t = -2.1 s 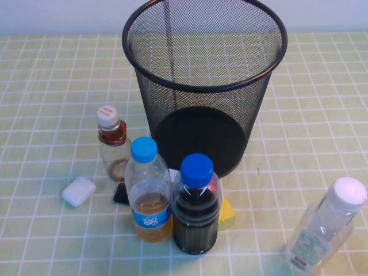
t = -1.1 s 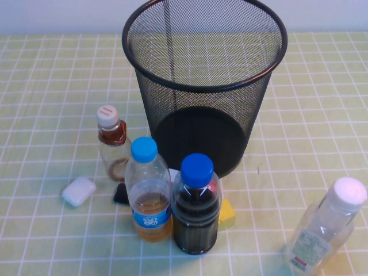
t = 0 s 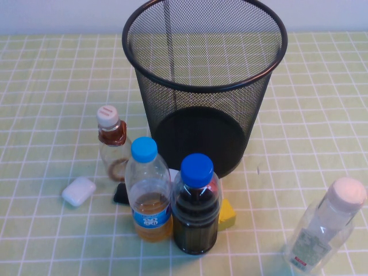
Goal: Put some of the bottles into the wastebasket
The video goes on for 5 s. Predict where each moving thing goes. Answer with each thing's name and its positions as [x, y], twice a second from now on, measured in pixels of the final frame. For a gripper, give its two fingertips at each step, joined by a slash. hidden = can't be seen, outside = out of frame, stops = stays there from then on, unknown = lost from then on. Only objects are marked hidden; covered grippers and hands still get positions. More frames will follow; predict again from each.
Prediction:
clear bottle with white cap and green label: [324, 228] [324, 228] [324, 228] [324, 228] [324, 228] [331, 195] [336, 58] [243, 38] [207, 87] [203, 101] [206, 104]
robot's right gripper: outside outside outside [346, 195]/outside [363, 225]/outside outside outside [287, 3]/outside [228, 68]/[249, 56] [268, 15]/outside outside

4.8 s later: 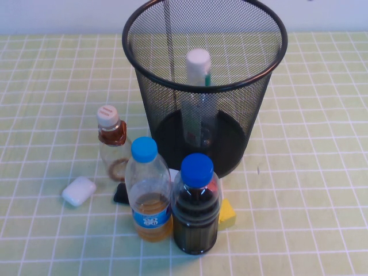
clear bottle with white cap and green label: [200, 100] [216, 109] [220, 115] [206, 116] [198, 118] stops
small bottle with brown neck label: [115, 145] [115, 145] [115, 145] [115, 145] [114, 145] [102, 118] [87, 78] hidden hidden [203, 78] [176, 93]
robot's left gripper: outside [7, 102]/[8, 102] [84, 94]/[85, 94] [107, 127]/[110, 127] [110, 129]/[146, 134] [108, 125]/[124, 129] outside outside [204, 49]/[224, 48] [204, 28]/[217, 27] outside

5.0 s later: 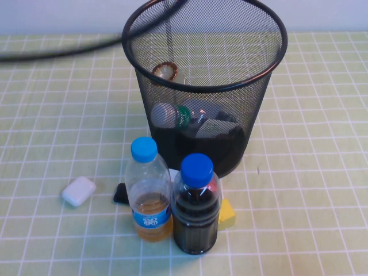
robot's left gripper: outside [58, 218]/[58, 218] [39, 248]/[39, 248] outside outside outside stops

